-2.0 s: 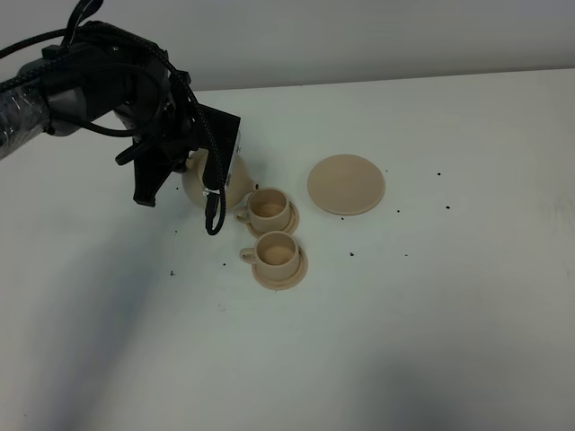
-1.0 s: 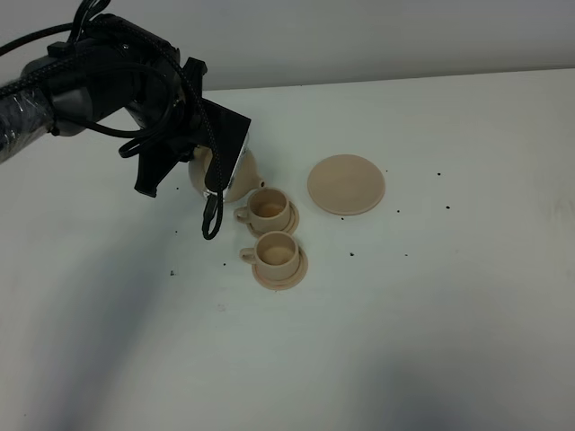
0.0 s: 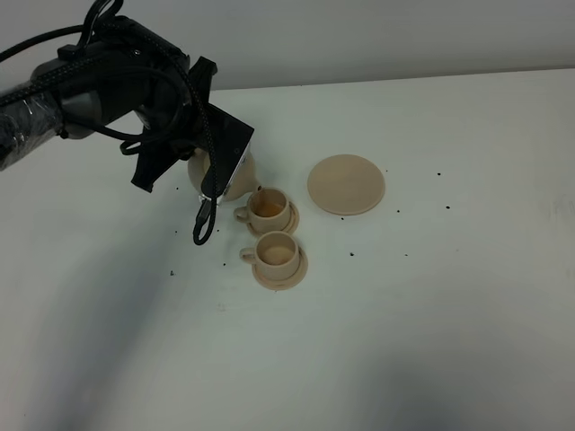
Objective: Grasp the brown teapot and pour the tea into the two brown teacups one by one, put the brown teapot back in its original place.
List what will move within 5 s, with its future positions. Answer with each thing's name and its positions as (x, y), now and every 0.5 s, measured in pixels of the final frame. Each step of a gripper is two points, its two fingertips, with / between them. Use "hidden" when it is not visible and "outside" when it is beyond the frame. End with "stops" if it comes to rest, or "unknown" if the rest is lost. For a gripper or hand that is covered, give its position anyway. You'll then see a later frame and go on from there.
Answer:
brown teapot: (222, 169) (222, 168) (222, 166) (222, 165) (225, 162) (227, 159) (229, 156) (230, 154) (231, 152) stops
black robot gripper: (187, 156)/(190, 147) (188, 154)/(191, 145) (188, 151)/(192, 143) (189, 148)/(194, 140) (191, 145)/(196, 137) (194, 142)/(198, 134) (196, 140)/(200, 132) (197, 137)/(202, 129) (199, 135)/(204, 127) stops

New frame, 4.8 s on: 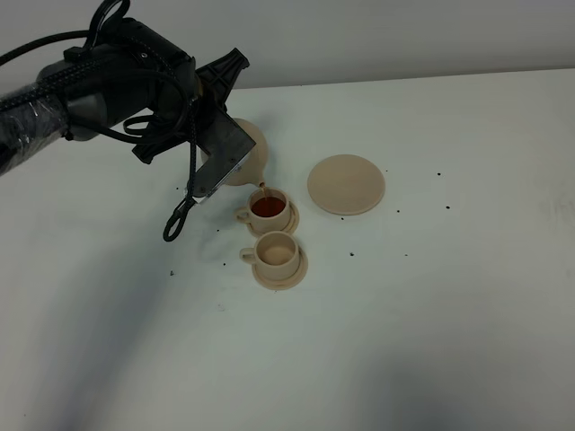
brown teapot: (234, 152) (234, 152) (233, 156) (231, 168) (222, 177) (209, 180) (201, 191) (196, 207) (192, 223) (207, 224) (217, 220)
black robot gripper: (202, 135)/(208, 127) (202, 135)/(207, 127) (201, 138)/(206, 130) (196, 153)/(200, 145) (184, 166)/(188, 157) (169, 180)/(172, 170) (159, 194)/(161, 184) (153, 208)/(155, 198) (147, 223)/(150, 212) (163, 220)/(166, 210) (174, 213)/(178, 204)

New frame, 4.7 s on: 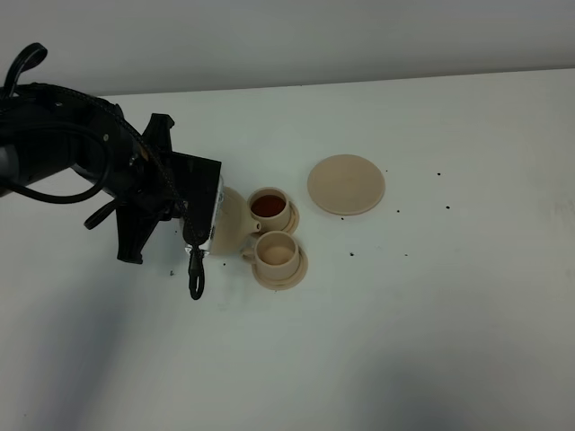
brown teapot: (217, 222) (217, 219) (217, 217) (221, 215) (226, 211) (229, 206) (232, 205) (235, 204) (237, 203) (240, 200) (243, 196)
black robot gripper: (173, 216)/(177, 207) (175, 211)/(179, 202) (176, 206)/(181, 197) (181, 202)/(186, 193) (187, 197)/(192, 188) (192, 191)/(197, 182) (195, 189)/(201, 180) (199, 186)/(205, 178) (202, 184)/(208, 176) (206, 181)/(212, 172) (209, 177)/(216, 169)

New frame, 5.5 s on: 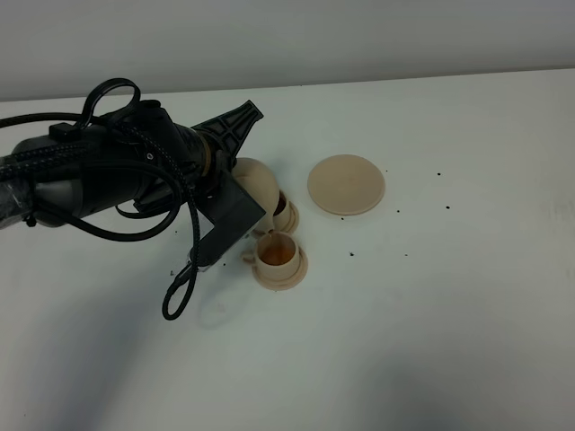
brown teapot: (245, 193) (247, 193) (248, 193) (250, 193) (250, 192) (252, 188) (254, 189) (254, 185) stops
black robot gripper: (213, 173)/(219, 165) (215, 173)/(221, 165) (216, 173)/(223, 165) (218, 172)/(225, 164) (219, 172)/(225, 164) (221, 168)/(227, 159) (223, 168)/(229, 160) (224, 163)/(231, 156) stops

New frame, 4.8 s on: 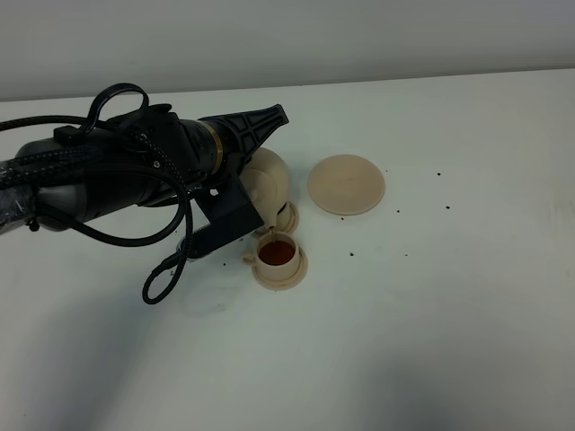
brown teapot: (256, 183) (257, 182) (259, 181) (258, 185) (256, 193) (255, 200) (250, 208) (224, 233) (208, 264) (237, 229) (285, 172)
black robot gripper: (227, 161)/(234, 154) (229, 160)/(236, 153) (231, 159)/(237, 152) (230, 162)/(236, 155) (226, 170)/(233, 163) (223, 179)/(229, 171) (212, 192)/(218, 183) (180, 229)/(184, 219) (167, 273)/(165, 263) (203, 251)/(197, 242) (258, 201)/(250, 194)

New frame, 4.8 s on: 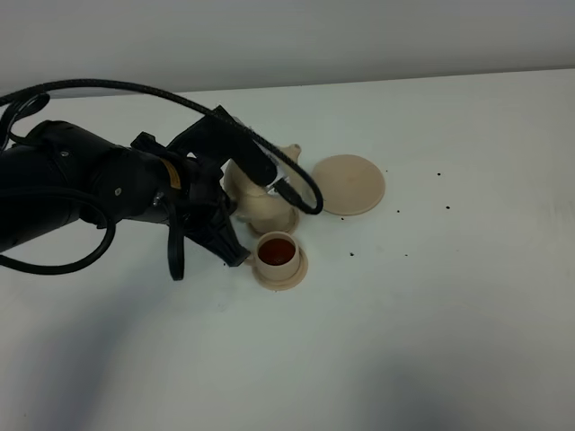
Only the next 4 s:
brown teapot: (261, 182) (321, 155) (341, 165) (341, 173) stops
black robot gripper: (234, 213)/(226, 206) (294, 183)/(286, 175) (319, 200)/(311, 195) (319, 206)/(311, 201) (321, 207)/(313, 201) (325, 206)/(315, 200) (328, 202)/(311, 195) (261, 254)/(227, 235) outside

